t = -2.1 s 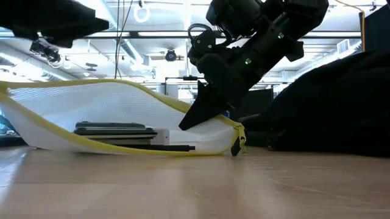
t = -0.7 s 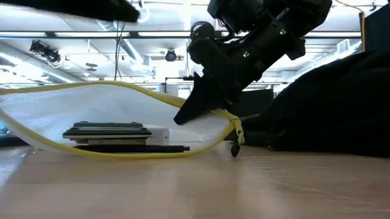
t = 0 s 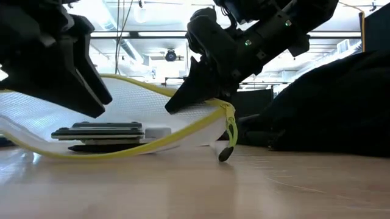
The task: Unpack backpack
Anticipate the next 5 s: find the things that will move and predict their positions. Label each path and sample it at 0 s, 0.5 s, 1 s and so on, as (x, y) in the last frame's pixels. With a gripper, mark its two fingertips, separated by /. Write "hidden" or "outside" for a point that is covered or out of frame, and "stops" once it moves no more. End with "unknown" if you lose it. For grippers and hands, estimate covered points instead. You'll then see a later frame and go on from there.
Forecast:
white mesh pouch with yellow zipper: (110, 117) (111, 118) (111, 119) (112, 120) (115, 120) (120, 121) (121, 121) (122, 117) (124, 113) (127, 107) (131, 102)
white desktop calculator: (99, 132) (99, 132) (100, 132) (101, 132) (110, 131) (116, 132) (117, 132) (110, 134) (101, 136) (94, 137) hidden
thick black marker: (108, 148) (108, 148) (109, 148) (110, 148) (119, 147) (122, 147) (122, 147) (119, 148) (116, 150) (112, 152) (110, 153)
thin black pen: (115, 148) (115, 148) (115, 148) (116, 148) (125, 147) (127, 147) (127, 147) (124, 148) (121, 150) (119, 151) hidden
box of playing cards: (113, 144) (113, 144) (114, 144) (114, 144) (124, 144) (129, 143) (129, 143) hidden hidden hidden hidden
white USB charger: (158, 137) (158, 137) (159, 137) (160, 137) (169, 137) (174, 137) (175, 137) hidden hidden hidden hidden
robot's left gripper: (107, 103)/(102, 112) (104, 121)/(100, 134) (104, 122)/(100, 134) (109, 128)/(105, 142) (112, 129)/(111, 132) (112, 103)/(112, 103) (97, 53)/(97, 53) (72, 89)/(72, 89) (82, 118)/(76, 128) (92, 110)/(80, 138) (94, 110)/(82, 138)
robot's right gripper: (168, 109)/(168, 109) (167, 108)/(167, 108) (166, 108)/(166, 108) (166, 108)/(166, 108) (166, 108)/(166, 108) (167, 109)/(167, 109) (167, 108)/(167, 109) (151, 83)/(151, 83) (150, 78)/(150, 78) (141, 54)/(141, 54) (135, 37)/(135, 37)

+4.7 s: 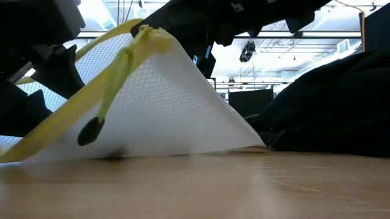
white mesh pouch with yellow zipper: (131, 102) (133, 102) (145, 101) (164, 94) (172, 100) (135, 108) (125, 111) (125, 114) (119, 116) (115, 119) (115, 122)
white desktop calculator: hidden hidden hidden (131, 125) (126, 100) (79, 70) (75, 67) (85, 71) (88, 42) (61, 15) hidden
thick black marker: (110, 153) (109, 154) (108, 157) hidden hidden (30, 158) (40, 158) (53, 157) (69, 155) (82, 153) (85, 153)
thin black pen: hidden hidden hidden hidden hidden (46, 153) (57, 152) (69, 152) (83, 150) (95, 149) (98, 149)
box of playing cards: hidden hidden hidden hidden hidden (79, 155) (88, 154) (100, 152) (119, 151) (131, 150) (134, 149)
robot's left gripper: (93, 110)/(80, 138) (100, 116)/(88, 144) (103, 127)/(93, 154) (112, 123)/(112, 126) (97, 98)/(97, 98) (21, 45)/(21, 45) (81, 44)/(81, 45) (61, 45)/(61, 45) (41, 5)/(41, 5) outside outside
robot's right gripper: (134, 36)/(134, 36) (135, 37)/(135, 37) (133, 27)/(133, 27) (132, 19)/(132, 19) (139, 46)/(139, 46) (145, 63)/(145, 63) (147, 69)/(147, 69) (148, 77)/(149, 77) (154, 87)/(154, 87) (164, 101)/(164, 101) (166, 103)/(166, 103)

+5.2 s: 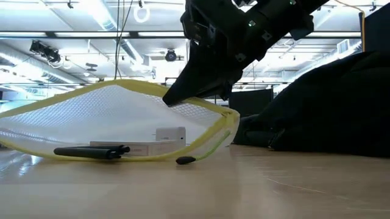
white mesh pouch with yellow zipper: (115, 123) (118, 125) (118, 124) (117, 122) (116, 122) (120, 123) (128, 126) stops
white desktop calculator: hidden (128, 1) (116, 16) (104, 56) (104, 71) hidden hidden hidden hidden hidden hidden
thick black marker: (84, 153) (84, 153) (83, 153) (81, 153) (81, 153) (78, 154) (72, 155) stops
thin black pen: (97, 149) (97, 150) (95, 150) (93, 150) (92, 150) (90, 150) (86, 151) (80, 153) stops
white USB charger: (171, 139) (172, 139) (172, 139) (172, 139) (172, 139) (175, 139) (180, 139) stops
robot's left gripper: outside outside outside (97, 30)/(97, 30) (100, 48)/(100, 48) (110, 38)/(110, 38) (158, 0)/(158, 0) (177, 14)/(177, 14) (138, 59)/(138, 59) (140, 97)/(138, 98) (145, 121)/(140, 130)

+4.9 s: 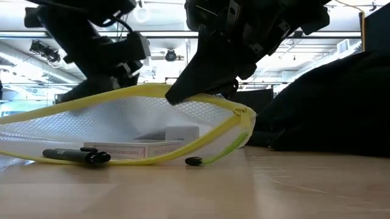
robot's left gripper: (144, 116)/(139, 125) (149, 126)/(149, 126) (173, 40)/(173, 40) (180, 96)/(180, 96) (182, 126)/(183, 127) (168, 99)/(169, 100) outside (61, 3)/outside (84, 129)/(53, 134) (93, 133)/(62, 137) (89, 152)/(56, 161)
robot's right gripper: (169, 100)/(169, 100) (169, 100)/(169, 100) (169, 100)/(169, 100) (169, 100)/(169, 100) (170, 101)/(170, 101) (174, 109)/(174, 109) (171, 109)/(171, 109) (171, 106)/(171, 106) stops

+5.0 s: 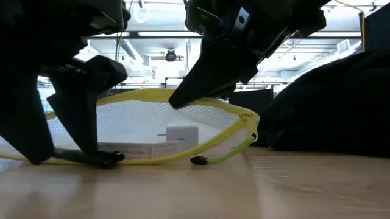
white mesh pouch with yellow zipper: (124, 129) (133, 129) (137, 129) (133, 128) (134, 126) (134, 125) (132, 128) (130, 130) stops
thick black marker: (78, 156) (92, 155) (97, 154) (97, 153) (95, 153) (94, 153) (95, 153) stops
thin black pen: (87, 154) (84, 154) (76, 150) (55, 121) (103, 56) (131, 16) hidden hidden hidden hidden hidden
box of playing cards: (134, 150) (140, 150) (143, 150) (141, 150) (139, 150) (138, 150) (139, 150) stops
white USB charger: (182, 139) (190, 139) (192, 139) (189, 139) stops
robot's left gripper: (89, 152)/(56, 161) (106, 156)/(83, 164) (101, 174)/(95, 177) (84, 114)/(84, 114) outside (175, 52)/(175, 52) (171, 115)/(171, 115) (175, 140)/(175, 140) (181, 121)/(181, 121) (180, 141)/(180, 141) (174, 128)/(171, 131)
robot's right gripper: (172, 104)/(172, 104) (172, 103)/(172, 104) (172, 103)/(172, 103) (171, 103)/(171, 103) (172, 103)/(172, 103) (169, 97)/(169, 97) (170, 100)/(170, 100) (179, 112)/(179, 112) (181, 114)/(181, 114) stops

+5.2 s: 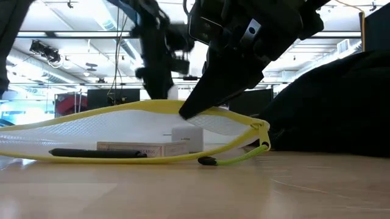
white mesh pouch with yellow zipper: (129, 133) (127, 132) (126, 128) (132, 126) (136, 122) (140, 121) (150, 123) (170, 123) (173, 123) (170, 124) (153, 125)
thick black marker: (97, 153) (95, 153) (91, 154) (87, 156) (87, 155) (95, 153) (100, 155) (110, 154) (113, 155) (102, 118) (65, 24)
box of playing cards: (142, 150) (140, 150) (137, 150) (137, 151) (139, 151) (142, 151) (145, 151) (149, 151) (155, 151) (166, 151) (170, 150)
white USB charger: (187, 139) (184, 139) (183, 139) (188, 139) (192, 139) (195, 139) (196, 139) hidden hidden hidden (208, 139)
robot's left gripper: (164, 112)/(161, 112) (140, 26)/(129, 13) (94, 60)/(61, 53) (80, 124)/(57, 132) (85, 149)/(67, 161) (96, 123)/(83, 125) (91, 141)/(78, 146) (102, 140)/(91, 144) (107, 169)/(95, 177) (94, 166)/(94, 167) (67, 29)/(67, 29)
robot's right gripper: (182, 116)/(182, 116) (178, 113)/(178, 113) (172, 105)/(172, 105) (172, 95)/(172, 95) (170, 91)/(170, 91) (172, 92)/(172, 92) (172, 91)/(172, 91) (171, 90)/(171, 90) (171, 91)/(171, 91) (174, 95)/(174, 95) (175, 97)/(175, 97)

